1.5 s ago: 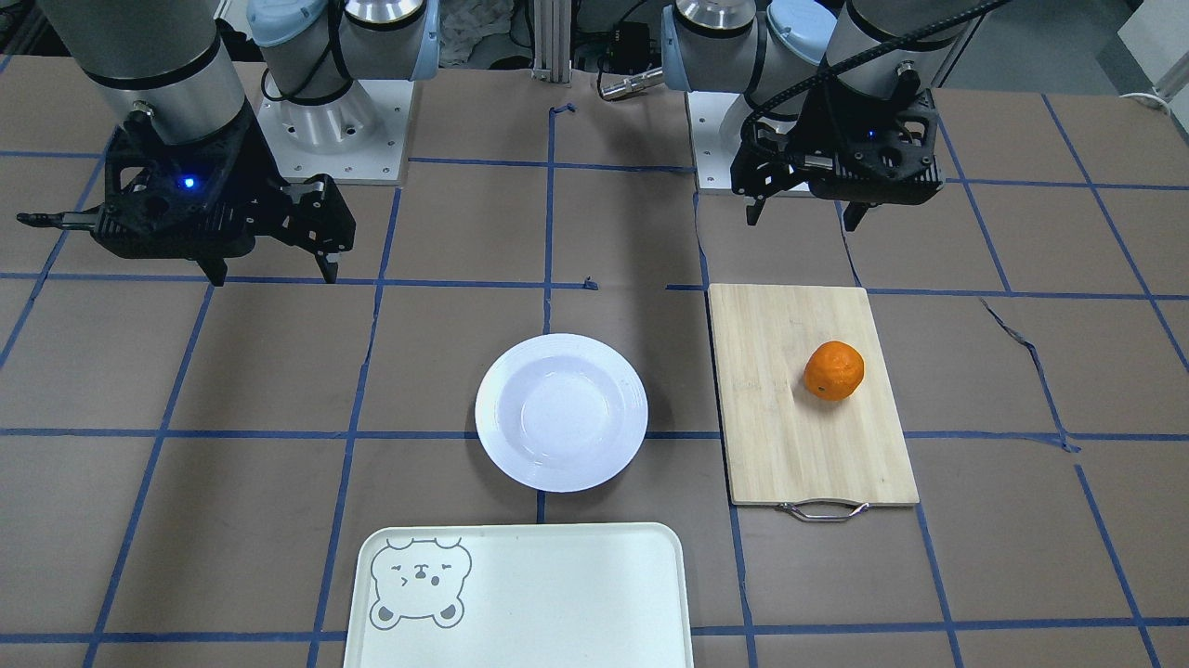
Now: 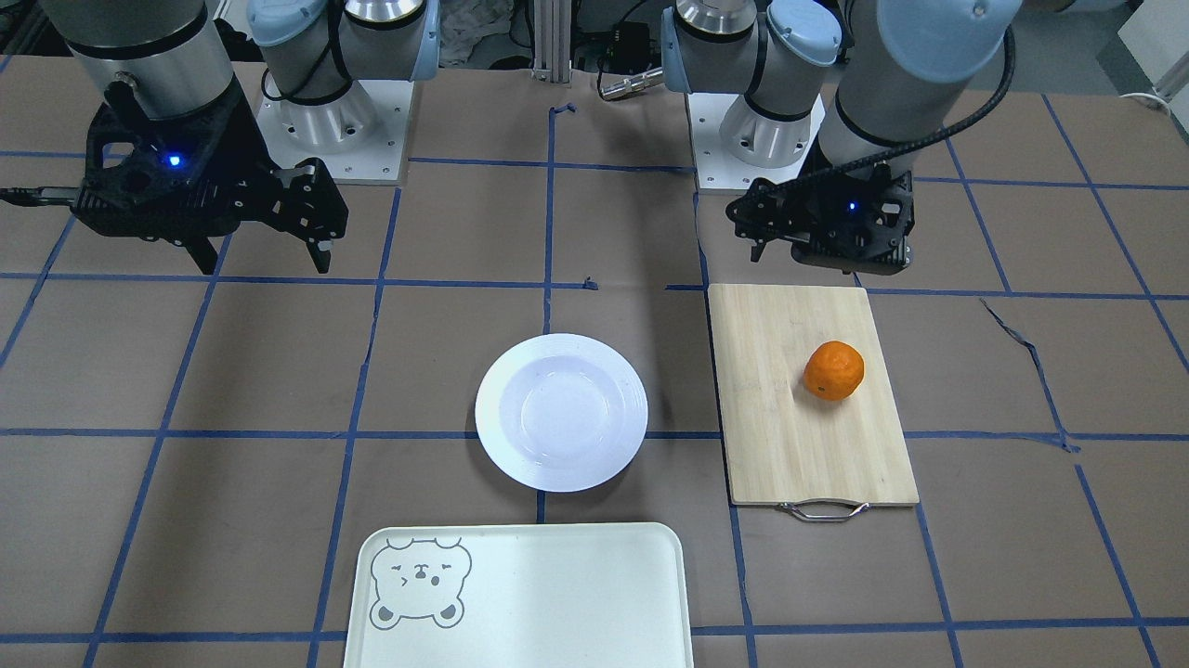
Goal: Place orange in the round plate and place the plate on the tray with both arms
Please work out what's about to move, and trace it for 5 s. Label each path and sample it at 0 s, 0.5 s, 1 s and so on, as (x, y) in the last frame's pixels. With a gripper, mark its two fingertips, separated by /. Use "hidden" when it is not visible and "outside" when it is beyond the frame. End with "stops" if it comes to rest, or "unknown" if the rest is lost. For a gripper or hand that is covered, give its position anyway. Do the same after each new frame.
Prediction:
orange: (834, 369) (834, 369) (834, 369) (833, 372) (826, 385) (769, 390) (676, 388) (611, 392) (573, 395) stops
robot's left gripper: (842, 266)/(759, 255) (859, 340)/(786, 320) (859, 388)/(795, 357) (859, 382)/(803, 350) (852, 381)/(806, 357) (805, 397)/(752, 386) (693, 376)/(640, 377) (615, 376)/(564, 381) (598, 390)/(547, 395) (603, 389)/(534, 392) (632, 316)/(552, 312)
robot's right gripper: (322, 266)/(218, 267) (323, 266)/(219, 268) (324, 267)/(220, 267) (324, 267)/(220, 267) (324, 267)/(221, 267) (321, 267)/(217, 267) (322, 267)/(218, 267) (323, 267)/(220, 267) (326, 270)/(224, 271) (337, 281)/(241, 285) (387, 318)/(306, 327)

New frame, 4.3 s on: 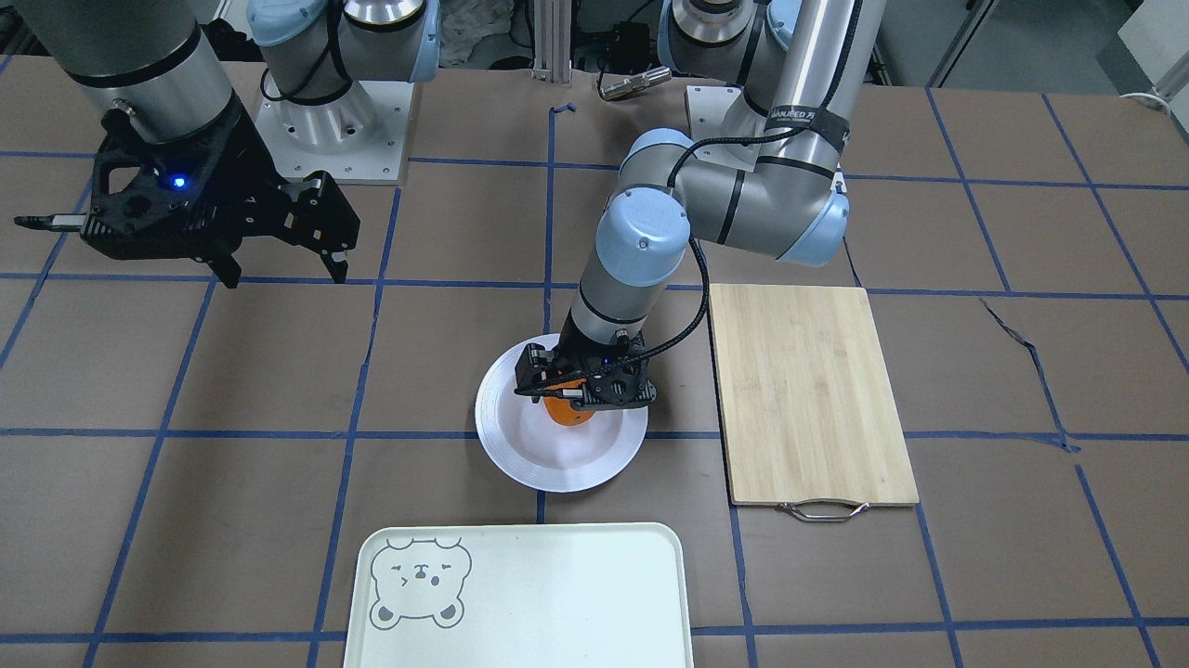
orange: (567, 397) (567, 397) (567, 397) (567, 397) (567, 397) (567, 397) (573, 396) (582, 396) (589, 401) (587, 435) (586, 469)
white round plate: (561, 412) (561, 412) (561, 412) (561, 412) (561, 412) (561, 412) (565, 413) (570, 413) (567, 414) (562, 433) (557, 453)
robot's left gripper: (603, 392)/(538, 397) (614, 351)/(538, 350) (684, 263)/(601, 252) (766, 234)/(681, 220) (784, 250)/(696, 237) (789, 257)/(700, 244) (792, 258)/(703, 245) (799, 258)/(710, 248) (796, 271)/(706, 259) stops
robot's right gripper: (339, 276)/(241, 280) (359, 300)/(270, 308) (427, 351)/(357, 359) (479, 381)/(422, 387) (517, 388)/(464, 394) (525, 389)/(474, 394) (531, 392)/(485, 397) (532, 398)/(495, 402) (519, 403)/(509, 404) (515, 410)/(511, 410) (510, 432)/(507, 432)

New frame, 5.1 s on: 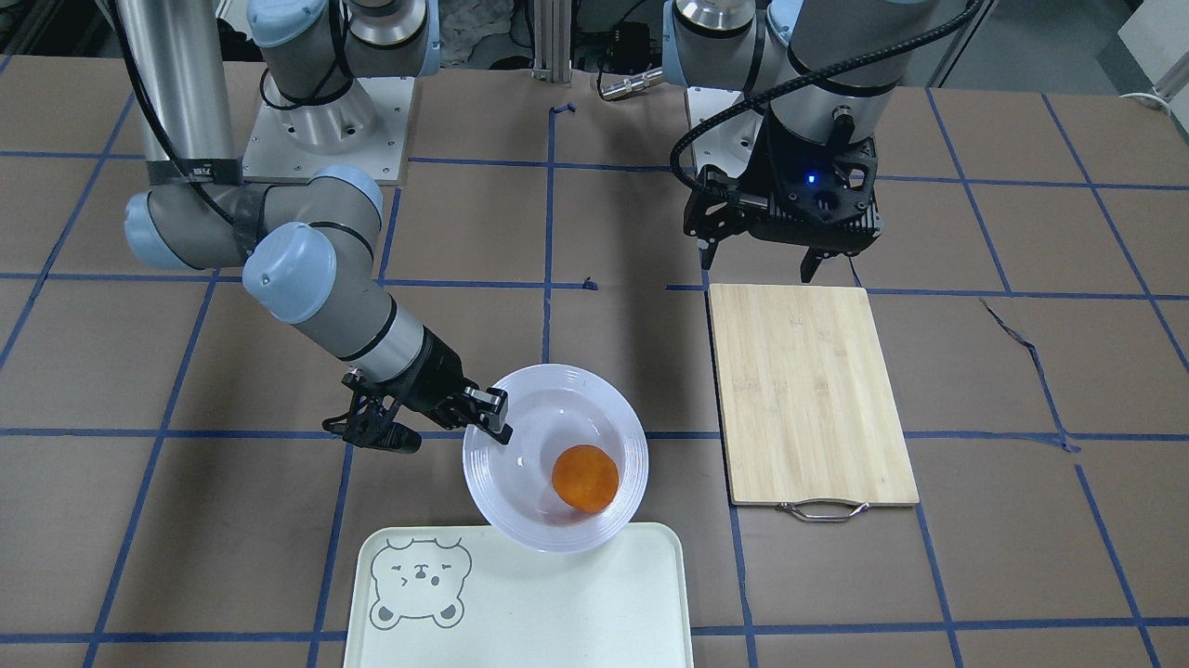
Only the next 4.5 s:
orange: (585, 479) (566, 563) (547, 647) (544, 664) (539, 658) (532, 650) (525, 643) stops
white round plate: (556, 458) (540, 538) (525, 618) (512, 630) stops
robot's right gripper: (509, 437)/(505, 437) (496, 507)/(493, 506) (472, 624)/(469, 623) (455, 632)/(452, 631) (455, 621)/(443, 614) (369, 618)/(317, 602) (306, 490)/(228, 481) (309, 275)/(209, 272) (315, 234)/(215, 232) (302, 235)/(200, 229)

